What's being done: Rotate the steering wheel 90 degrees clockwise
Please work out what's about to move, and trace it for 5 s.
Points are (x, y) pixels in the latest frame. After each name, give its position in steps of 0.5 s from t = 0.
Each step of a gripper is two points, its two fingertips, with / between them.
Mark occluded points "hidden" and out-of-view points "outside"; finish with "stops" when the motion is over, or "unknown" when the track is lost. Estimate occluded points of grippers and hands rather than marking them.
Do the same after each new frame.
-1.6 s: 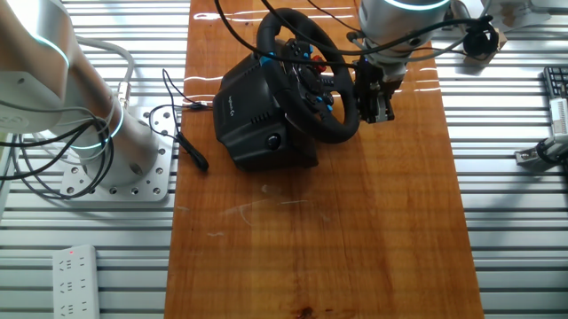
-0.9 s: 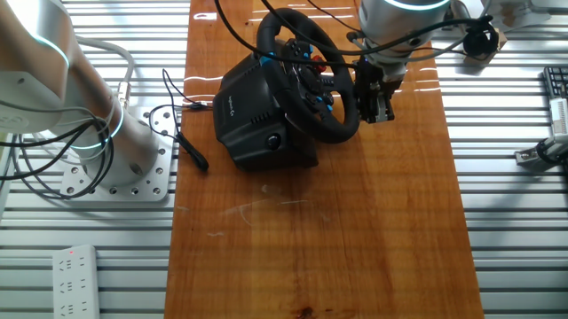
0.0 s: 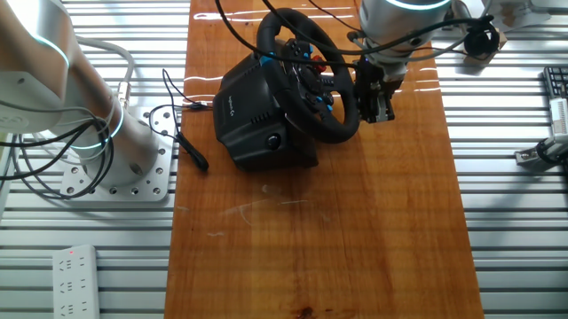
gripper: (362, 117)/(362, 117) (363, 117)/(363, 117) (363, 116)/(363, 116) (362, 116)/(362, 116) (363, 116)/(363, 116) (356, 109)/(356, 109) (342, 105)/(342, 105) (330, 105)/(330, 105) (329, 107)/(329, 107) (327, 108)/(327, 108) (319, 113)/(319, 113)

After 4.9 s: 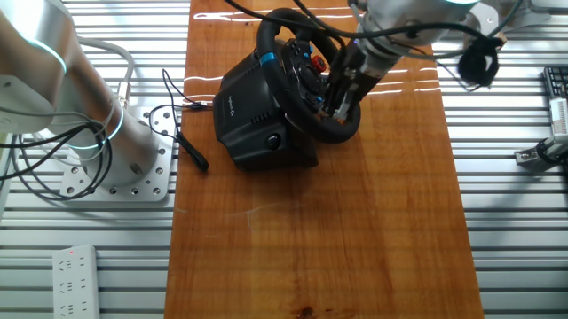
gripper: (322, 112)/(322, 112) (319, 113)/(319, 113) (317, 111)/(317, 111) (317, 108)/(317, 108) (315, 104)/(315, 104) (314, 101)/(314, 101) (316, 100)/(316, 100) (318, 100)/(318, 100) stops

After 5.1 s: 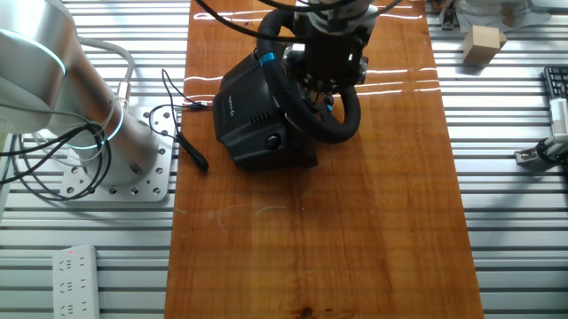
gripper: (318, 96)/(318, 96) (317, 94)/(317, 94) (309, 97)/(325, 89) (303, 100)/(329, 80) (301, 102)/(326, 83) (292, 109)/(317, 90) (292, 110)/(317, 91) (293, 109)/(319, 91) (291, 110)/(318, 92) (293, 109)/(319, 91) (283, 113)/(309, 95)

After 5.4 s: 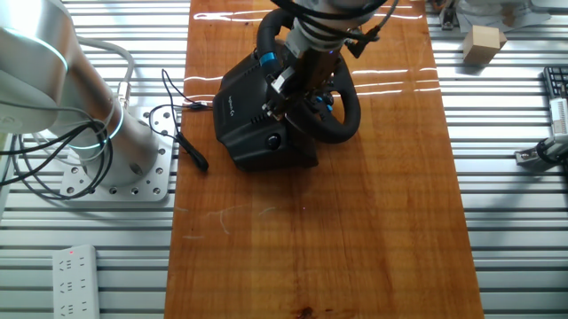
gripper: (279, 112)/(305, 95) (275, 111)/(302, 94) (276, 110)/(302, 94) (282, 105)/(296, 98) (281, 104)/(294, 97) (279, 100)/(292, 94) (276, 95)/(290, 89) (273, 90)/(288, 85) (270, 84)/(285, 80) (269, 78)/(285, 74) (269, 70)/(284, 68)

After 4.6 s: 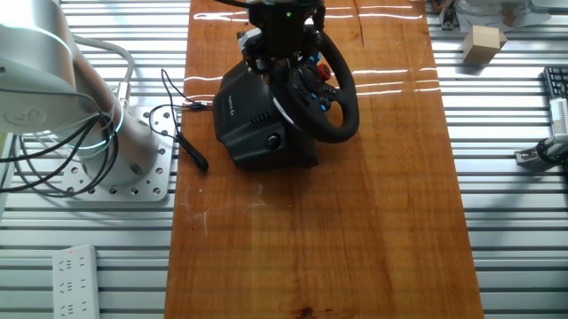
gripper: (269, 78)/(285, 75) (269, 71)/(284, 69) (268, 67)/(284, 65) (268, 66)/(284, 65) (269, 66)/(285, 64) (272, 62)/(282, 61) (274, 62)/(274, 62) (277, 61)/(277, 61) (276, 62)/(276, 62) (275, 60)/(275, 60) (274, 48)/(274, 48)

